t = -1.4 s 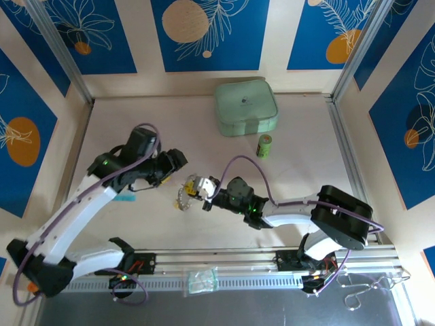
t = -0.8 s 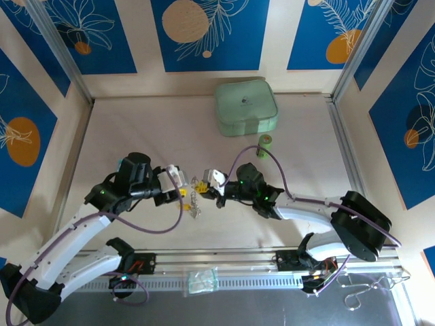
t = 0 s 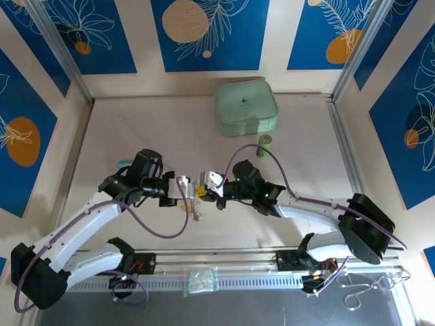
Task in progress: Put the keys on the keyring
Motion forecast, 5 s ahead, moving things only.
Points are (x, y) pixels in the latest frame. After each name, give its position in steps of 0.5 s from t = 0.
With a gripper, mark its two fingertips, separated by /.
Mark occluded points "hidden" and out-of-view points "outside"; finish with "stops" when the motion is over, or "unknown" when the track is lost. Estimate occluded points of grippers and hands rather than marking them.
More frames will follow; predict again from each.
metal keyring plate with small rings: (195, 200) (196, 201) (196, 202) (195, 202) (193, 202) (194, 201) (198, 200) (195, 202) (196, 198) (198, 195) (179, 186)
key with yellow tag: (188, 209) (189, 209) (190, 210) (186, 212) (182, 215) (184, 216) (191, 215) (189, 216) (193, 215) (197, 217) (185, 206)
robot's left gripper: (192, 192)/(192, 192) (193, 192)/(193, 192) (193, 193)/(193, 193) (194, 193)/(194, 193) (194, 192)/(194, 192) (194, 192)/(194, 192) (196, 190)/(196, 190) (196, 191)/(196, 191) (194, 187)/(194, 187) (192, 183)/(194, 190) (138, 155)/(165, 168)
robot's right gripper: (196, 192)/(196, 192) (204, 197)/(207, 185) (203, 197)/(204, 190) (200, 194)/(201, 192) (198, 194)/(198, 194) (205, 200)/(208, 190) (202, 204)/(204, 193) (197, 201)/(199, 190) (200, 196)/(200, 196) (203, 185)/(203, 185) (180, 171)/(180, 171)

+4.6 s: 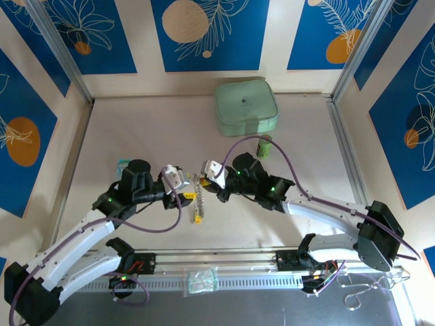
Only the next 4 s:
metal keyring plate with small rings: (198, 196) (175, 183) (185, 185) (196, 187) (213, 191) (223, 193) stops
key with yellow tag: (197, 218) (182, 202) (180, 194) (179, 185) (187, 184) (193, 186) stops
robot's left gripper: (189, 177)/(195, 193) (117, 154)/(147, 160) (89, 161)/(122, 156) (101, 161)/(133, 157) (105, 166)/(135, 162) (104, 170)/(134, 167) (111, 165)/(139, 163) (120, 165)/(145, 163) (128, 153)/(152, 154)
robot's right gripper: (202, 182)/(202, 181) (169, 170)/(170, 169) (164, 177)/(164, 176) (213, 179)/(213, 178) (251, 193)/(251, 192) (266, 199)/(266, 190) (273, 159)/(285, 155) (277, 160)/(287, 158) (277, 151)/(290, 149)

